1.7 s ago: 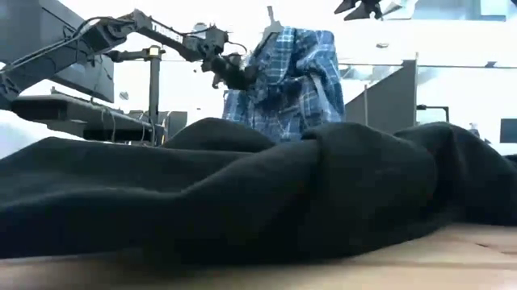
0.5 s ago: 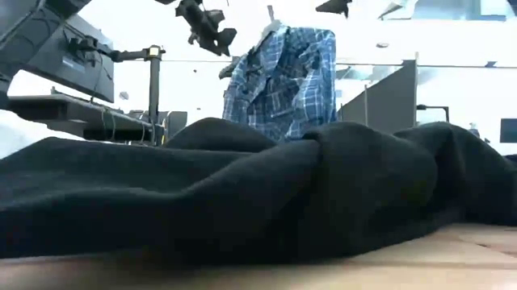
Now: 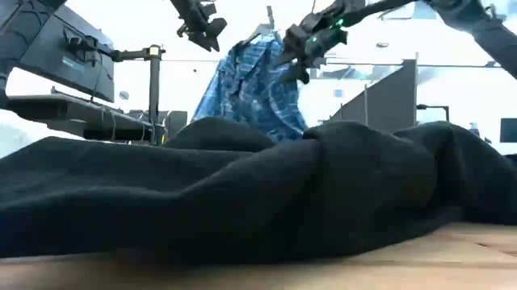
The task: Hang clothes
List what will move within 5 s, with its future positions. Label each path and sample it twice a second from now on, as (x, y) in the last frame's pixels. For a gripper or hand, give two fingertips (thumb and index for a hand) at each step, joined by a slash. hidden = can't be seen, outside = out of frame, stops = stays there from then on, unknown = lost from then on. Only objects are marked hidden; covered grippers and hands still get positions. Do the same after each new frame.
blue plaid shirt: (255, 106) (274, 100) (290, 97) (290, 107) (285, 108) (287, 108) (298, 107) (306, 106) (305, 106) (294, 109) (279, 113)
gray hanger: (263, 48) (272, 49) (280, 50) (280, 51) (279, 52) (280, 52) (285, 53) (287, 53) (289, 53) (282, 54) (273, 55)
human hand: outside outside outside outside outside outside outside outside (481, 11)/(510, 24) (498, 21)/(514, 31) outside
robot's right gripper: (271, 75)/(275, 87) (293, 26)/(296, 37) (292, 11)/(295, 21) (313, 27)/(318, 40) (265, 46)/(270, 60) (280, 140)/(290, 146) (316, 139)/(327, 140) (323, 129)/(332, 127) (318, 109)/(327, 105) (301, 112)/(311, 121) (319, 112)/(329, 120)

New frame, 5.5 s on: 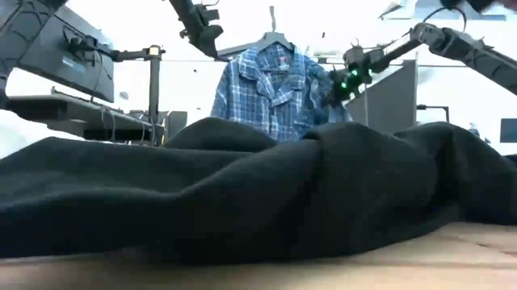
gray hanger: hidden hidden hidden hidden hidden hidden hidden (148, 136) (178, 115) (188, 108) (192, 104)
robot's left gripper: (211, 56)/(216, 57) (209, 58)/(215, 59) (217, 71)/(224, 67) (208, 80)/(216, 75) (149, 122)/(156, 121) (136, 158)/(142, 158) (138, 176)/(138, 176) (163, 133)/(163, 133) (181, 112)/(181, 112) (187, 107)/(187, 107) (192, 104)/(192, 104)
robot's right gripper: (316, 105)/(325, 104) (317, 90)/(327, 94) (313, 40)/(318, 49) (312, 52)/(316, 66) (292, 59)/(297, 75) (284, 61)/(290, 78) (284, 61)/(290, 78) (286, 62)/(294, 82) (285, 89)/(296, 107) (264, 78)/(271, 99) (263, 76)/(268, 90)

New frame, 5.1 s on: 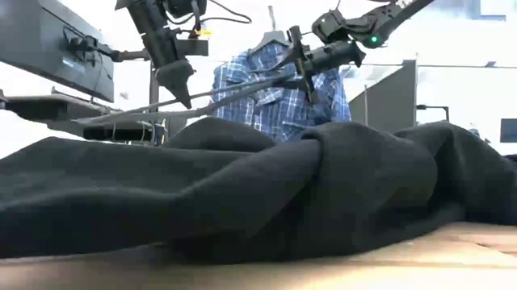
gray hanger: (192, 104) (217, 90) (283, 81) (329, 79) (355, 84) (361, 90) stops
robot's left gripper: (192, 104)/(192, 104) (195, 100)/(196, 100) (213, 77)/(215, 74) (247, 118)/(256, 107) (268, 140)/(277, 131) (274, 142)/(283, 133) (275, 133)/(281, 130) (289, 167)/(290, 167) (292, 172)/(289, 175) (293, 186)/(291, 191) (296, 170)/(296, 170)
robot's right gripper: (264, 78)/(268, 89) (273, 74)/(274, 76) (333, 47)/(334, 49) (389, 38)/(390, 40) (404, 28)/(405, 30) (407, 41)/(408, 43) (404, 41)/(405, 43) (408, 41)/(409, 43) (408, 41)/(409, 43) (408, 40)/(409, 42) (408, 37)/(409, 38)

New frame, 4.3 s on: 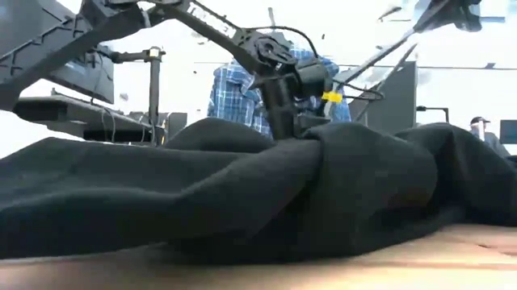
gray hanger: (362, 91) (361, 89) (361, 87) (359, 84) (358, 81) (341, 37) (340, 63) (343, 69) (346, 75) (359, 100) (378, 113)
black garment: (258, 192) (258, 192) (258, 192) (260, 187) (261, 182) (262, 171) (260, 165) (257, 163) (255, 162) (252, 190) (252, 189)
white garment: (32, 165) (32, 165) (32, 165) (32, 165) (32, 165) (32, 165) (32, 165) (34, 167) (36, 168) (36, 169) (53, 179)
robot's left gripper: (297, 181)/(294, 186) (296, 179)/(296, 181) (301, 150)/(301, 150) (305, 122)/(305, 122) (301, 69)/(301, 69) (279, 35)/(279, 35) (262, 12)/(262, 12) (219, 15)/(219, 15) outside outside (223, 42)/(223, 42)
robot's right gripper: (408, 41)/(409, 43) (408, 40)/(409, 42) (406, 33)/(407, 35) (404, 25)/(405, 27) (400, 56)/(401, 59) (392, 19)/(391, 22) (385, 45)/(385, 48) (388, 15)/(388, 18) (412, 10)/(411, 14) (414, 80)/(415, 82) (442, 95)/(444, 97)

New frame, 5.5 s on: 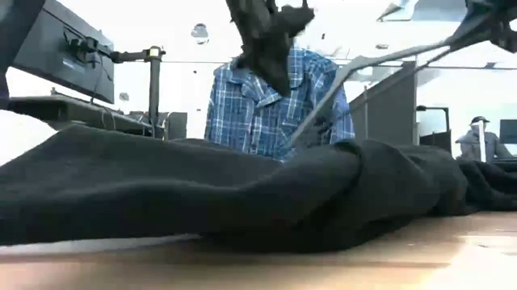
gray hanger: (365, 86) (364, 82) (364, 82) (362, 81) (363, 83) (358, 73) (350, 56) (341, 38) (338, 28) (335, 26) (325, 23)
black garment: (252, 191) (252, 191) (252, 205) (252, 205) (252, 205) (251, 203) (250, 199) (249, 196) (249, 195) (250, 192) (254, 184)
robot's left gripper: (287, 96)/(287, 96) (286, 172)/(286, 172) (321, 125)/(321, 125) (260, 95)/(264, 92) (253, 160)/(260, 154) (260, 170)/(263, 168) (243, 133)/(243, 133) (244, 94)/(244, 94) (240, 87)/(240, 87) (243, 82)/(243, 82) (240, 73)/(240, 73)
robot's right gripper: (436, 58)/(437, 60) (436, 54)/(437, 56) (438, 55)/(439, 57) (432, 53)/(433, 55) (428, 54)/(429, 56) (428, 55)/(429, 57) (429, 31)/(430, 34) (425, 29)/(425, 32) (420, 11)/(419, 13) (419, 25)/(418, 28) (413, 8)/(412, 11)

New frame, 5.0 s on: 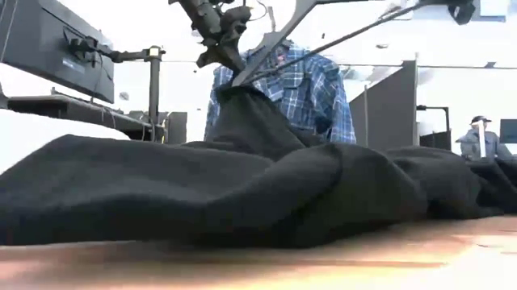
gray hanger: (325, 23) (333, 26) (326, 24) (311, 29) (295, 34) (282, 35) (270, 34) (262, 36) (260, 46) (260, 50) (260, 52)
black garment: (254, 184) (255, 184) (255, 179) (251, 161) (246, 144) (232, 132) (212, 124) (194, 123) (194, 135) stops
white garment: (61, 173) (61, 173) (65, 173) (74, 173) (83, 173) (89, 170) (92, 167) stops
robot's left gripper: (240, 73)/(240, 73) (237, 75)/(237, 75) (249, 66)/(249, 66) (260, 48)/(260, 48) (266, 16)/(266, 16) (268, 11)/(268, 11) (269, 8)/(270, 7) (248, 31)/(253, 25) (222, 46)/(227, 42) (174, 34)/(179, 28) (180, 68)/(184, 60)
robot's right gripper: (413, 8)/(412, 11) (418, 12)/(417, 15) (407, 12)/(406, 14) (390, 1)/(389, 3) (371, 23)/(371, 25) (354, 54)/(354, 56) (335, 56)/(334, 58) stops

